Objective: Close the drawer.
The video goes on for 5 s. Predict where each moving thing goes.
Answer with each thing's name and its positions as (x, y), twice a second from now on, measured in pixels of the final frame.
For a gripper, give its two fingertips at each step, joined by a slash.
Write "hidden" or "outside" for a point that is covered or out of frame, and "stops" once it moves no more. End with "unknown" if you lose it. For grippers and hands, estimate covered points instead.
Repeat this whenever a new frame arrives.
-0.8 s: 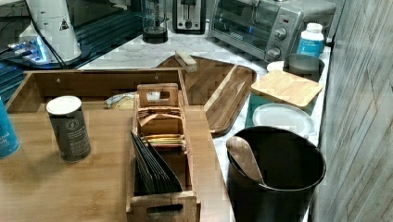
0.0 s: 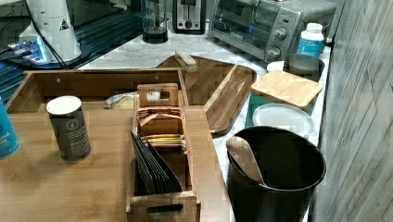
robot gripper: outside outside (191, 29)/(192, 25) (160, 51)/(161, 48) (138, 67)/(140, 64) (131, 75)/(132, 72) (123, 82)/(125, 80) (120, 95)/(122, 93) (117, 109)/(119, 106) (115, 116)/(117, 113) (115, 118)/(118, 116)

